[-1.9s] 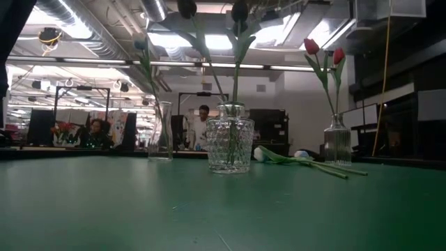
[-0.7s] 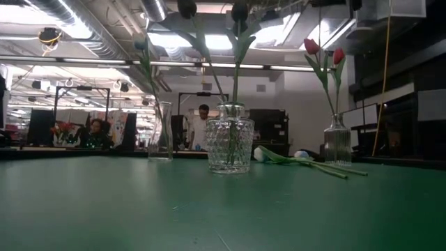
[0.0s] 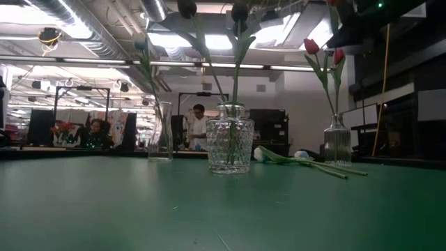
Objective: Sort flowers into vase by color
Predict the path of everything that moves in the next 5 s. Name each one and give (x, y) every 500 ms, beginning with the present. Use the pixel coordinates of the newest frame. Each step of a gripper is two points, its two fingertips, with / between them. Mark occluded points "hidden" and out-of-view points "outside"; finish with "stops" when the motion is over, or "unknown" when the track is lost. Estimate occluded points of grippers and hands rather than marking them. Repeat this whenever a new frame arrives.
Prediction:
red tulip: (335, 47) (336, 47) (335, 57) (334, 68) (331, 84) (330, 91) stops
blue and white tulip: (296, 160) (296, 160) (296, 160) (296, 160) (296, 160) (296, 160) (296, 160) (296, 160) (296, 160) (288, 156) (281, 153)
robot's right gripper: (328, 43)/(328, 43) (328, 39)/(328, 39) (329, 44)/(329, 45) (326, 64)/(327, 64) (324, 71)/(332, 74) (331, 24)/(339, 33) (327, 65)/(330, 76) (298, 130)/(304, 134) (294, 139)/(304, 141) (287, 155)/(297, 156) (294, 162)/(294, 162)

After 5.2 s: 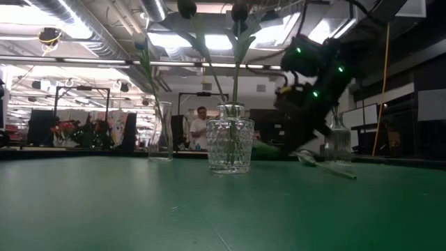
blue and white tulip: (277, 151) (255, 68) hidden hidden hidden hidden hidden hidden hidden hidden (171, 34)
robot's left gripper: outside outside outside outside outside outside outside outside outside (188, 14)/(188, 14) (179, 24)/(179, 24)
robot's right gripper: (282, 151)/(282, 151) (253, 74)/(253, 74) outside outside outside outside outside outside outside outside outside

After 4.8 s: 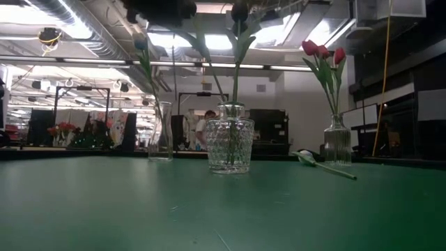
blue and white tulip: (174, 31) (167, 37) (162, 46) (164, 61) (168, 71) (167, 67) (164, 52) (163, 64) (158, 82) (153, 87) (150, 86)
robot's left gripper: (181, 24)/(182, 24) (174, 12)/(174, 12) (171, 38)/(171, 38) (165, 56)/(166, 56) (174, 69)/(176, 69) (170, 76)/(179, 76) (164, 47)/(176, 42) (165, 52)/(176, 47) (165, 70)/(177, 66) (160, 62)/(171, 57) (151, 47)/(161, 43)
robot's right gripper: outside outside outside outside outside outside outside/(296, 6) (297, 35)/(305, 40) (293, 33)/(302, 40) (298, 37)/(306, 42) (299, 38)/(308, 43)

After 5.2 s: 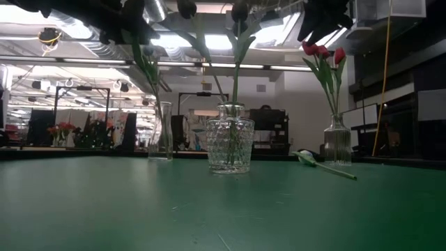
blue and white tulip: (319, 164) (319, 164) (319, 164) (319, 164) (319, 164) (319, 164) (325, 157) (307, 118) hidden hidden hidden
robot's left gripper: (150, 43)/(160, 38) (140, 20)/(150, 13) outside outside outside (117, 1)/outside (117, 2)/outside (118, 2)/outside outside outside outside
robot's right gripper: (299, 38)/(308, 43) (297, 46)/(308, 50) (303, 91)/(316, 92) (317, 102)/(332, 101) (308, 149)/(325, 151) (304, 160)/(321, 163) (316, 168)/(317, 168) (295, 132)/(295, 132) (274, 44)/(274, 44) outside outside

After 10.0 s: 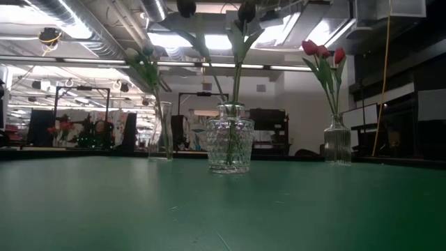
blue and white tulip: hidden hidden hidden hidden hidden (159, 17) (157, 36) (164, 49) (163, 59) (158, 68) (157, 72)
robot's left gripper: outside outside outside outside outside outside (159, 27)/(159, 27) (170, 42)/(170, 41) (169, 57)/(169, 57) (165, 66)/(171, 64) (163, 65)/(175, 63)

